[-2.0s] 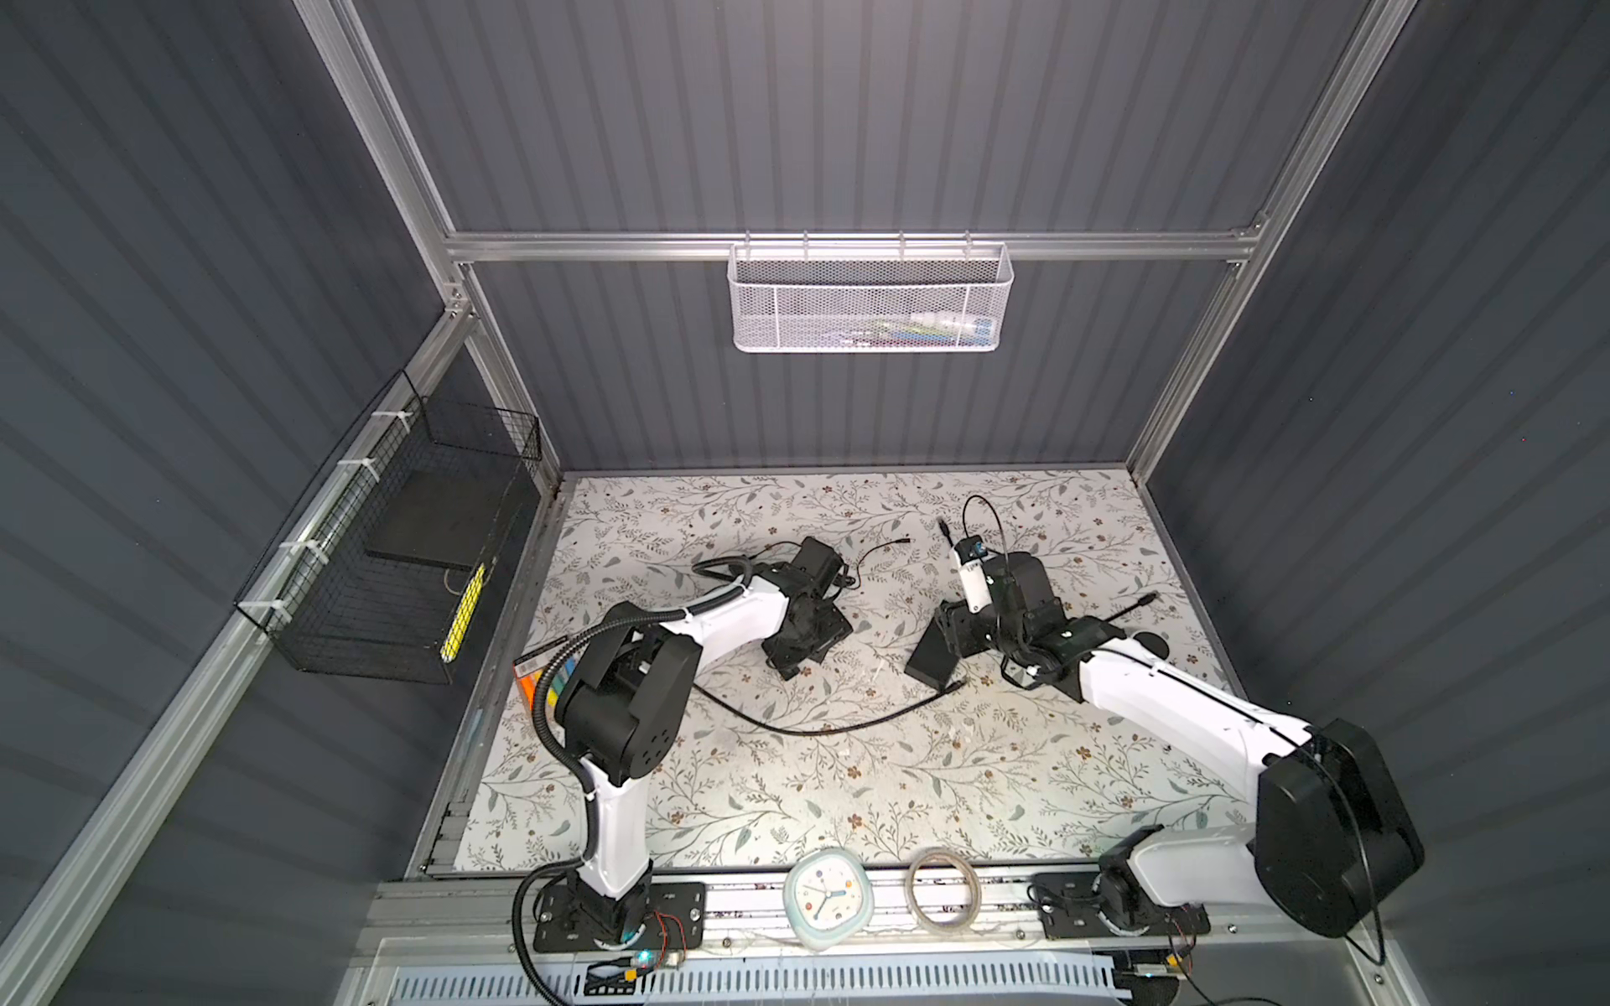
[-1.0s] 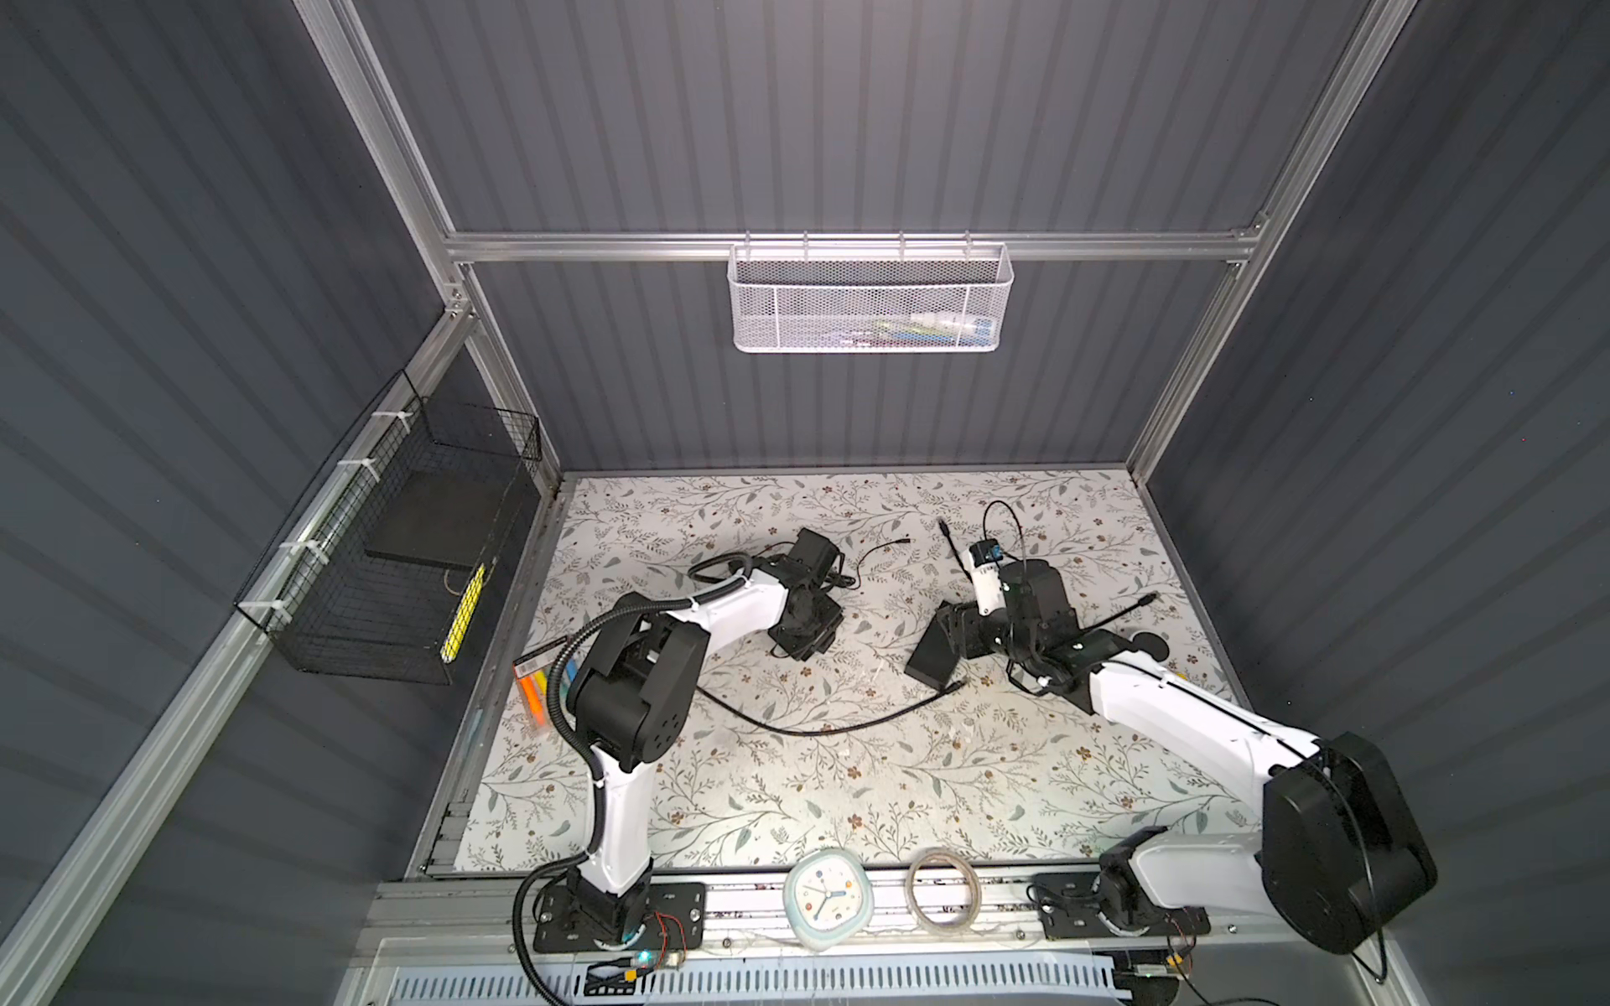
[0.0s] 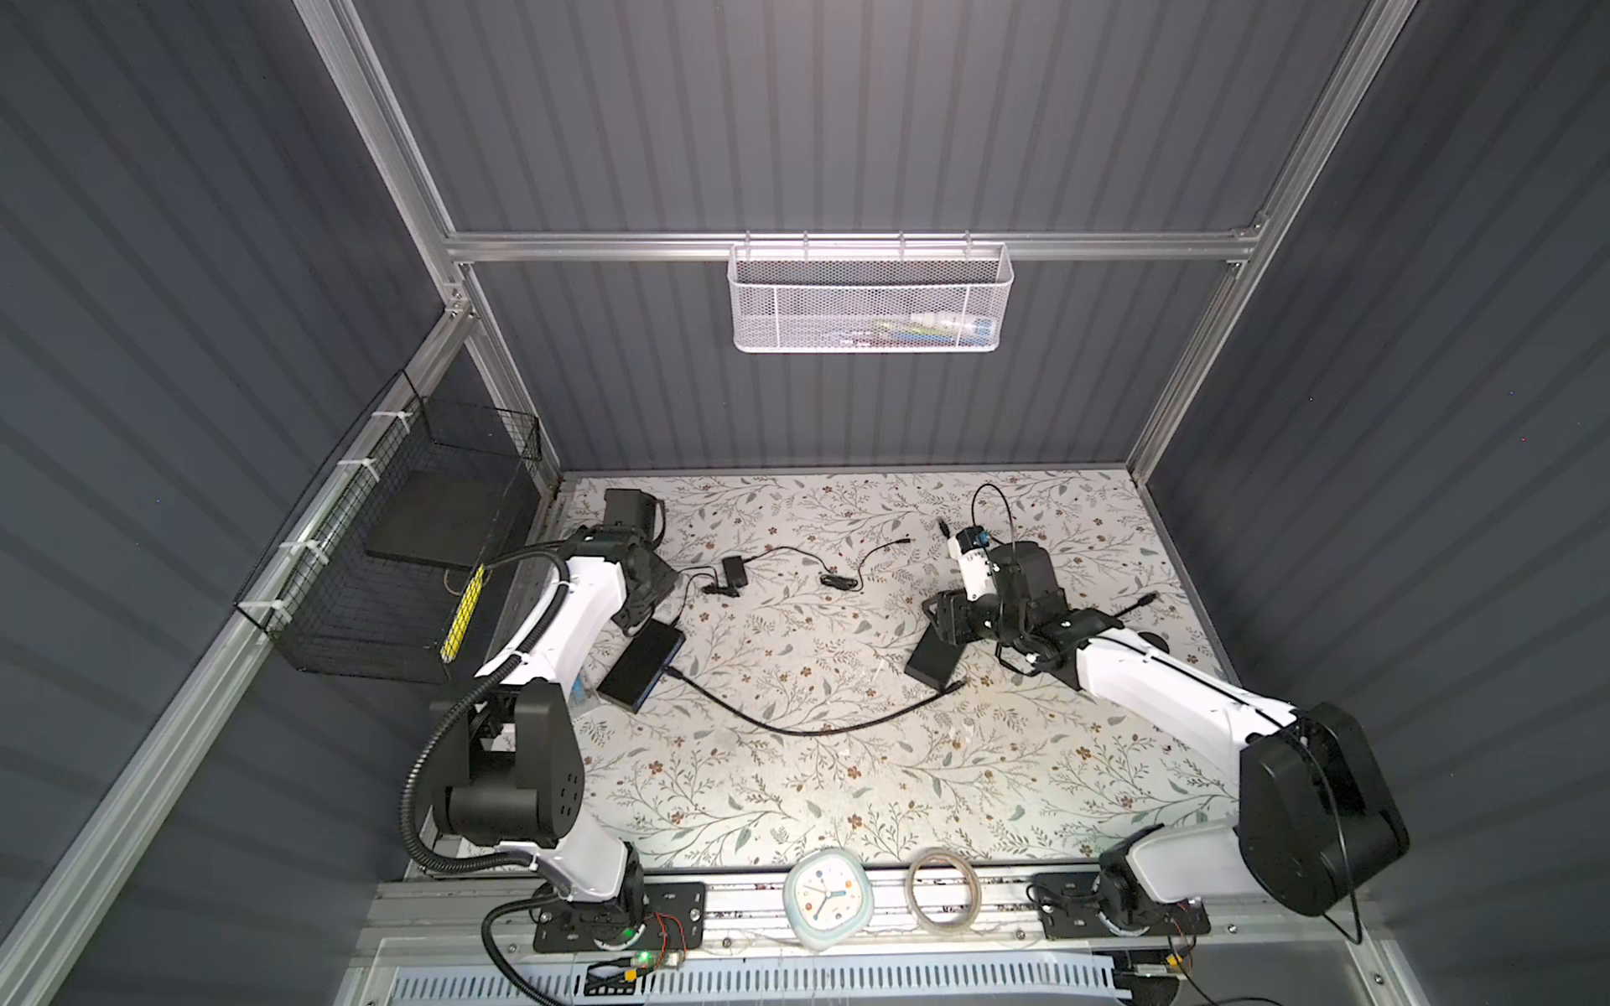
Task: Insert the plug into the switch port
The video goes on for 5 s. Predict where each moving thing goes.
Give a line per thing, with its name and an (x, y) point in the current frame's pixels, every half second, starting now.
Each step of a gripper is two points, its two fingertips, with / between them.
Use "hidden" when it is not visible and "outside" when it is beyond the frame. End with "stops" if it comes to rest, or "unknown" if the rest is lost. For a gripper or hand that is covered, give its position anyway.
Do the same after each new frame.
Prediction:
black power adapter with cord and plug: (808, 561) (801, 563) (787, 563) (787, 563) (782, 563) (782, 563) hidden (923, 563) stops
robot's left gripper: (640, 607)/(655, 593) (602, 577)/(617, 563) (608, 578)/(623, 566) (645, 601)/(667, 589) (631, 619)/(667, 598) (624, 592)/(664, 567) (636, 599)/(675, 575) (716, 594)/(758, 585) (836, 672)/(871, 705) (891, 678)/(916, 716) (905, 694)/(918, 717)
robot's right gripper: (925, 606)/(951, 601) (923, 609)/(949, 604) (915, 602)/(941, 597) (850, 593)/(874, 584) (806, 597)/(828, 586) (819, 600)/(822, 598) (880, 529)/(883, 528) (929, 592)/(949, 587) (958, 590)/(989, 586) (979, 607)/(1009, 606) (985, 607)/(1014, 608)

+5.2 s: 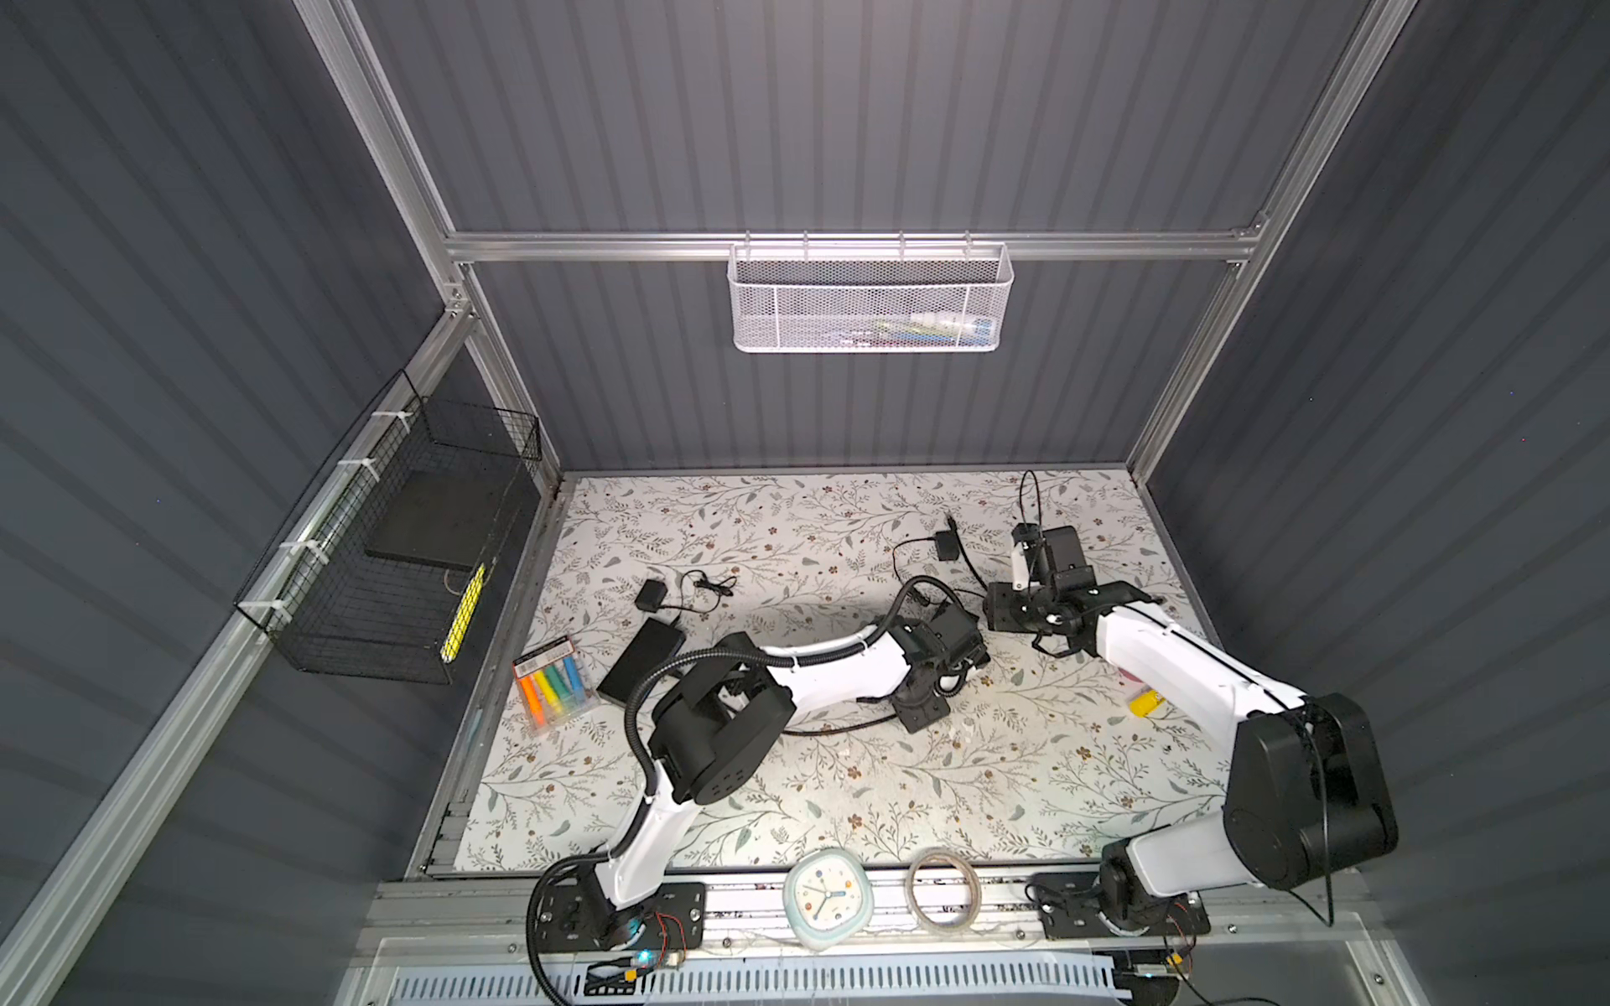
black network switch: (941, 644) (941, 644) (941, 644) (941, 644) (941, 644) (941, 644) (920, 663) (888, 687) (886, 688) (889, 685) (877, 677)
black network switch: (641, 661) (641, 661) (641, 661) hidden hidden (601, 641) stops
black ethernet cable: (810, 729) (801, 723) (774, 714) (727, 701) (737, 697) (754, 699) stops
robot's left gripper: (912, 701)/(919, 713) (913, 717)/(913, 717) (831, 586)/(831, 586) (765, 581)/(768, 581) (755, 559)/(787, 557) (790, 560)/(829, 562) (790, 600)/(827, 601) (784, 627)/(818, 628) (817, 709)/(829, 711) (829, 696)/(839, 697) (829, 638)/(838, 639)
robot's right gripper: (986, 607)/(1014, 608) (990, 607)/(1018, 608) (992, 605)/(1018, 605) (968, 593)/(993, 594) (959, 601)/(985, 603) (949, 600)/(973, 601) (939, 633)/(961, 636) (918, 652)/(939, 657) (948, 661)/(967, 658) (935, 682)/(953, 679) (920, 698)/(938, 697)

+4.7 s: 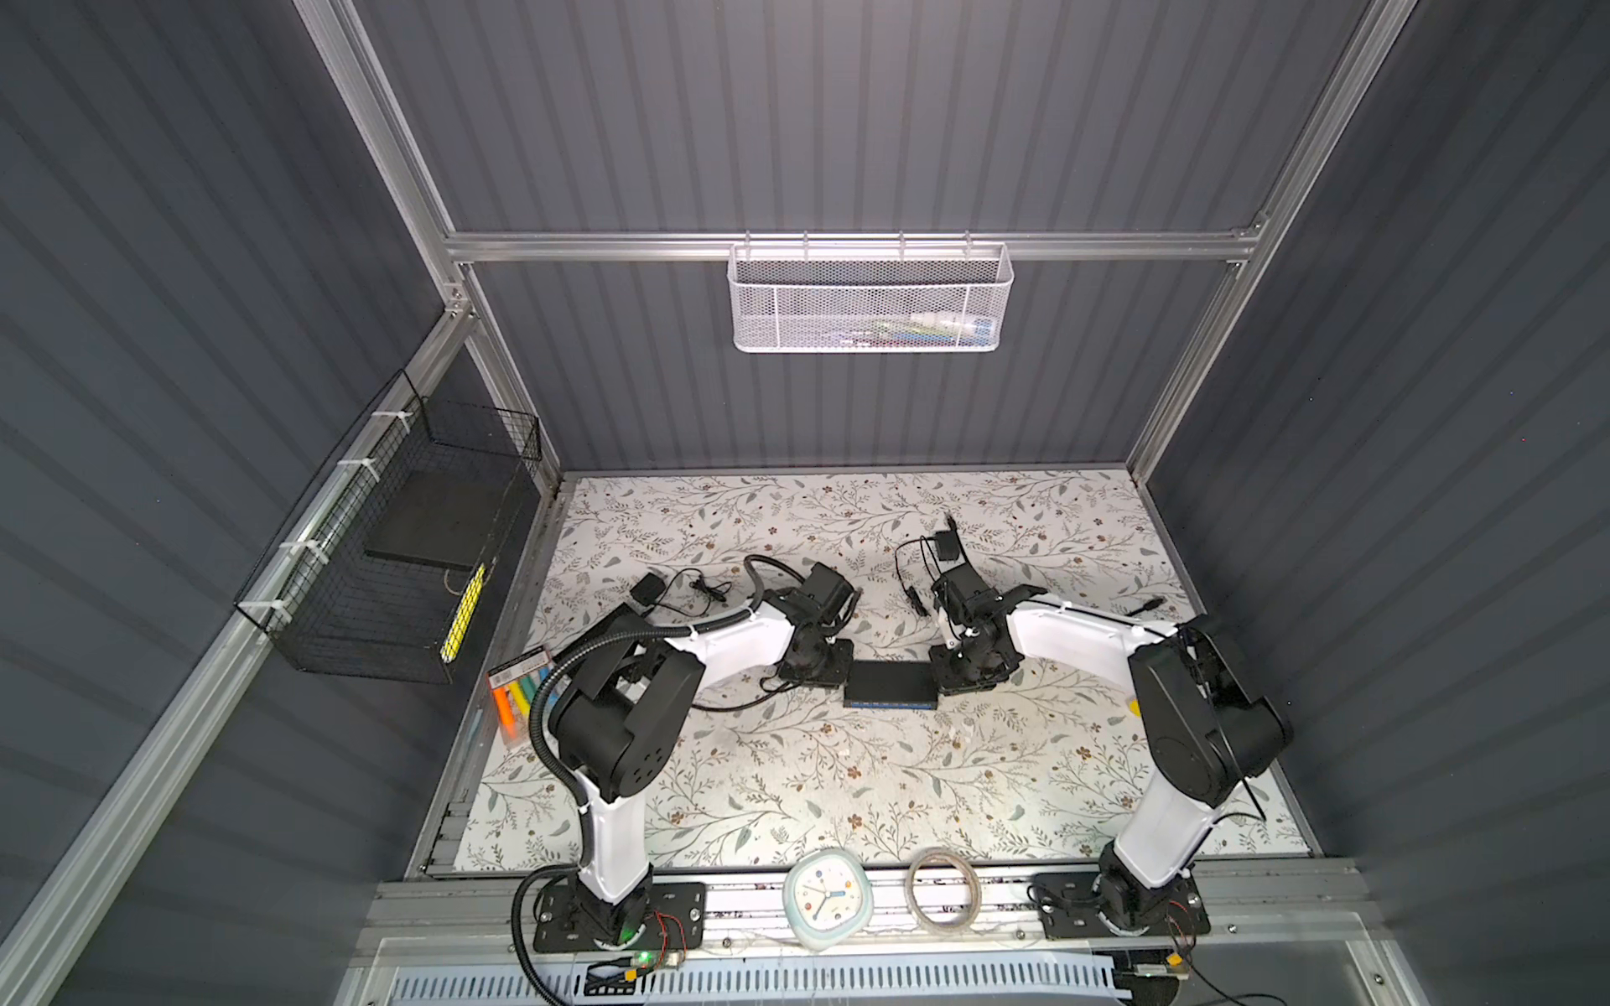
robot's left gripper: (832, 680)/(842, 681) (834, 614)/(844, 615) (803, 572)/(816, 573) (787, 592)/(801, 593) (787, 591)/(801, 592) (788, 591)/(802, 593) (788, 593)/(802, 595) (795, 597)/(808, 598) (868, 634)/(883, 638) (919, 655)/(933, 659) (933, 649)/(941, 651)
robot's right gripper: (938, 689)/(956, 687) (923, 695)/(942, 693) (973, 594)/(995, 589) (955, 599)/(972, 585) (960, 598)/(976, 584) (959, 604)/(974, 588) (959, 600)/(963, 595) (951, 611)/(951, 611) (969, 614)/(969, 614) (974, 598)/(974, 598) (973, 601)/(973, 601)

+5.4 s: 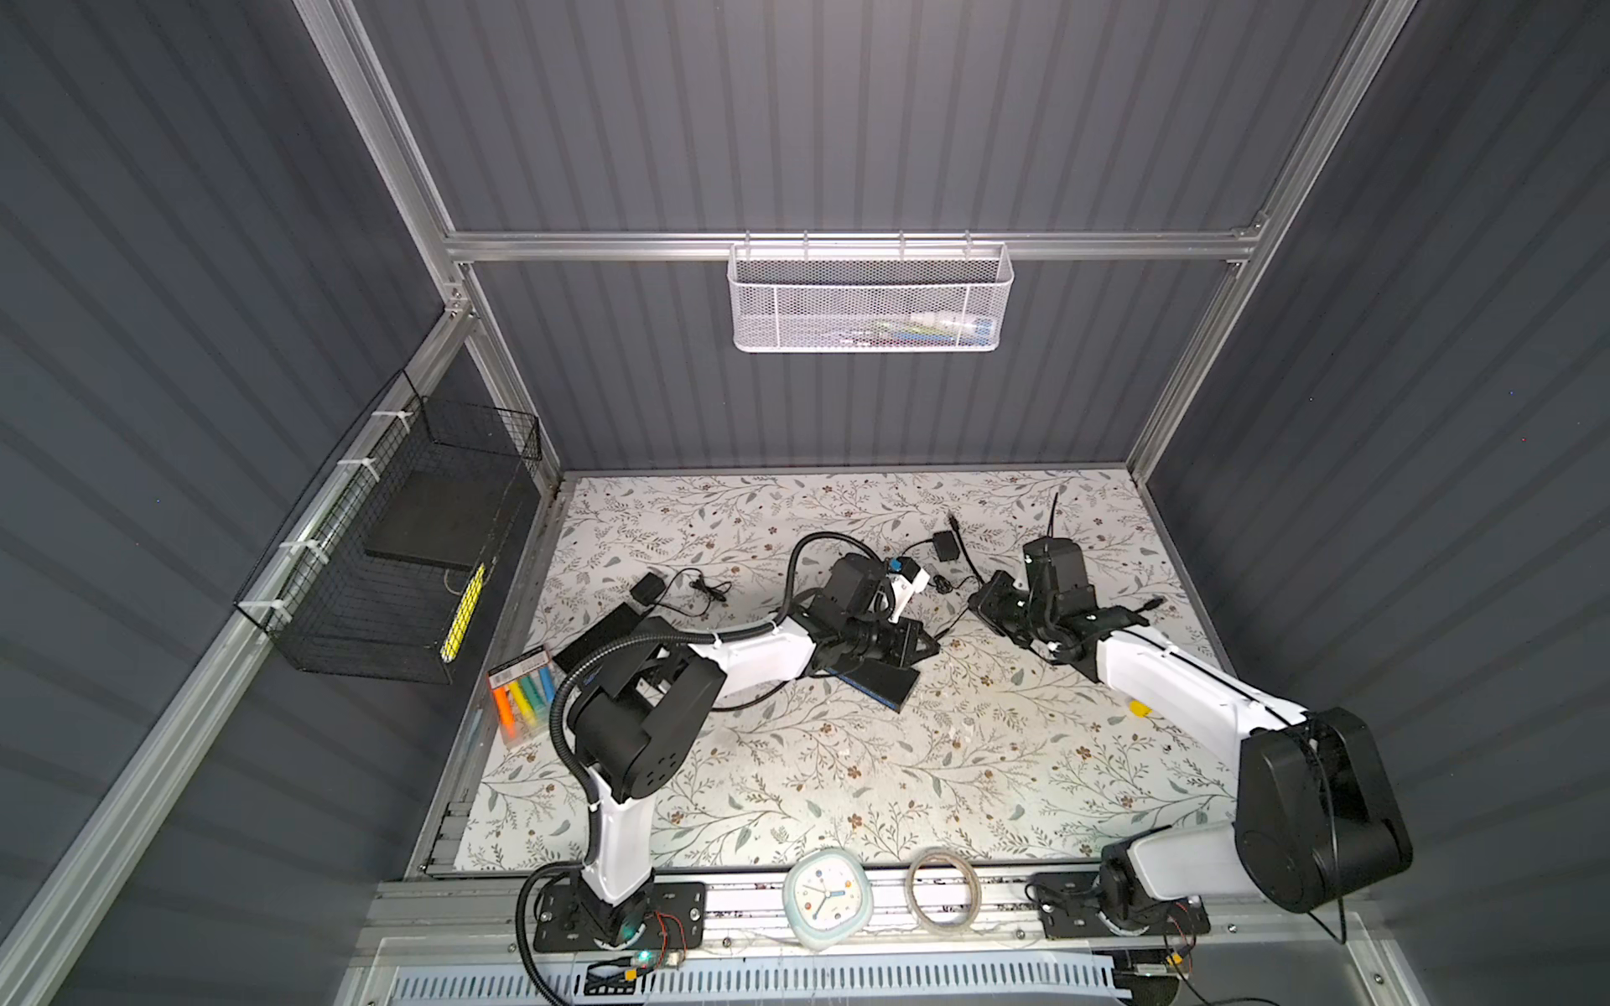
robot's left gripper: (938, 649)/(939, 649) (916, 636)/(916, 636) (895, 649)/(895, 649) (890, 657)/(890, 657) (888, 660)/(888, 660) (882, 640)/(891, 646) (820, 598)/(835, 600) (819, 619)/(833, 618) (828, 645)/(842, 644) stops
robot's right gripper: (971, 600)/(971, 600) (992, 595)/(1012, 597) (940, 623)/(956, 606) (905, 659)/(913, 638) (899, 659)/(901, 652) (909, 662)/(909, 661) (939, 702)/(940, 701) (934, 722)/(935, 721) (932, 714)/(933, 713) stops

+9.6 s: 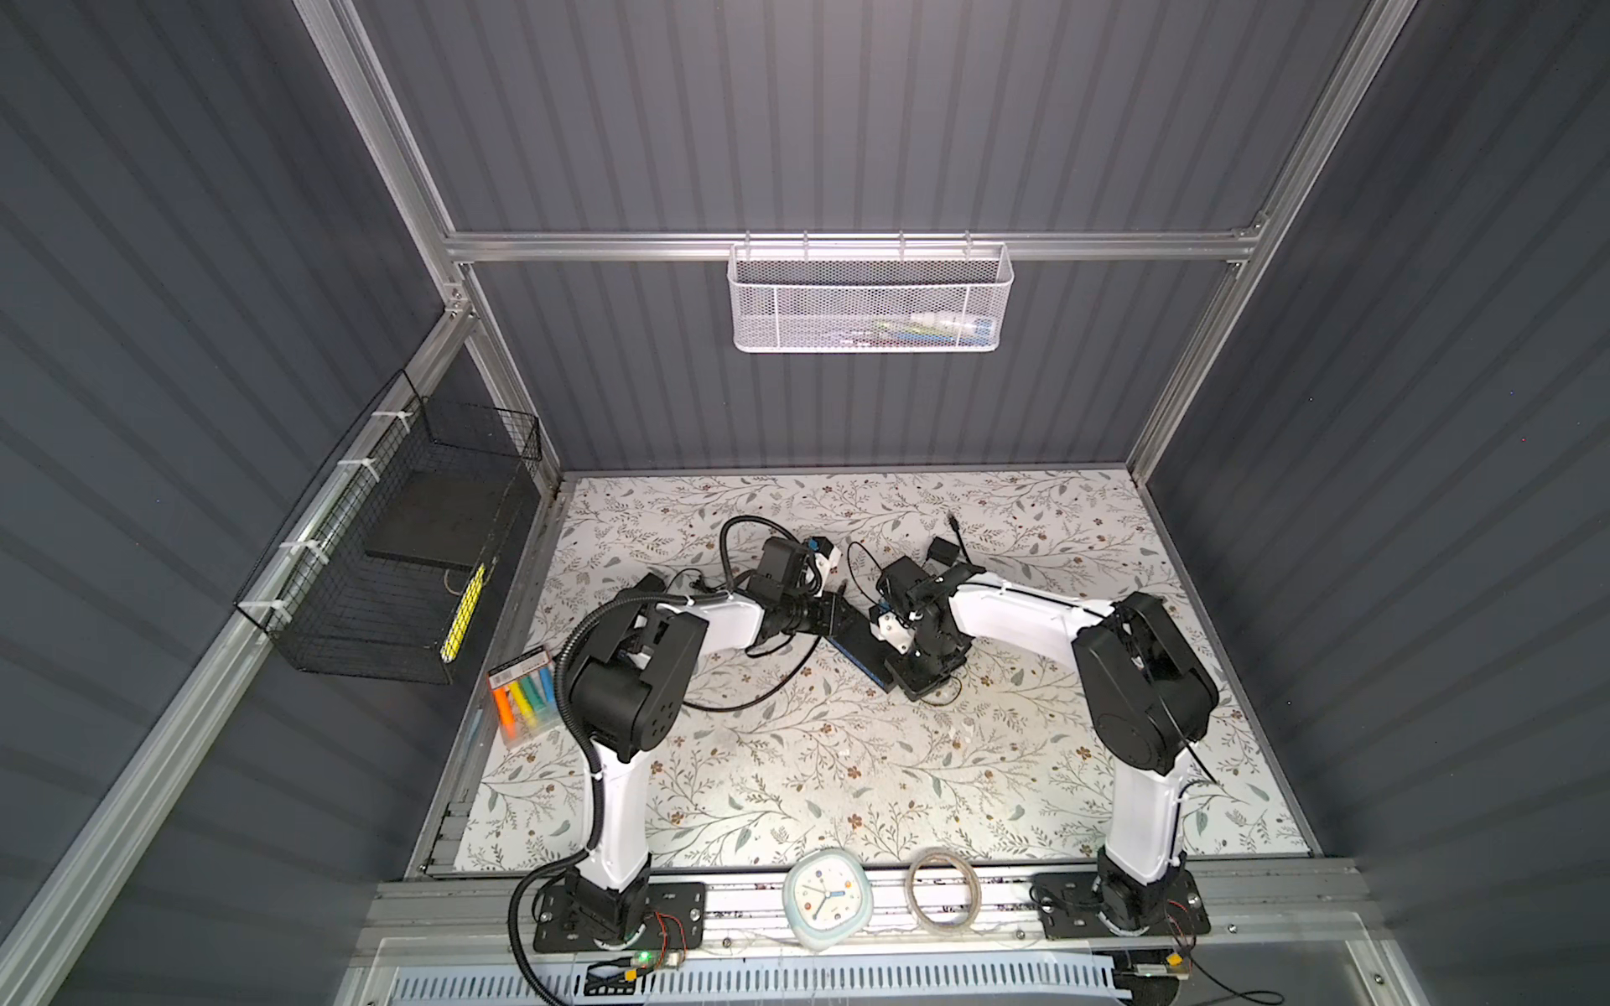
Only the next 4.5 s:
black network switch: (865, 646) (883, 653) (888, 662) (890, 672) (887, 672) (883, 671) (878, 666) stops
black power adapter with cord and plug: (908, 576) (919, 574) (928, 588) stops
robot's left gripper: (847, 620)/(859, 622) (861, 632)/(873, 634) (848, 663)/(861, 663) (848, 602)/(861, 602) (840, 640)/(854, 639) (842, 638)/(855, 636) (838, 640)/(851, 638) (822, 657)/(838, 653) (799, 600)/(818, 597) (781, 602)/(800, 599)
robot's right gripper: (909, 692)/(910, 692) (930, 688)/(940, 681) (944, 643)/(956, 639) (936, 665)/(947, 667) (928, 672)/(938, 675) (921, 674)/(932, 678) (911, 656)/(921, 659) (919, 631)/(932, 631) (980, 581)/(993, 580) (983, 588)/(991, 586)

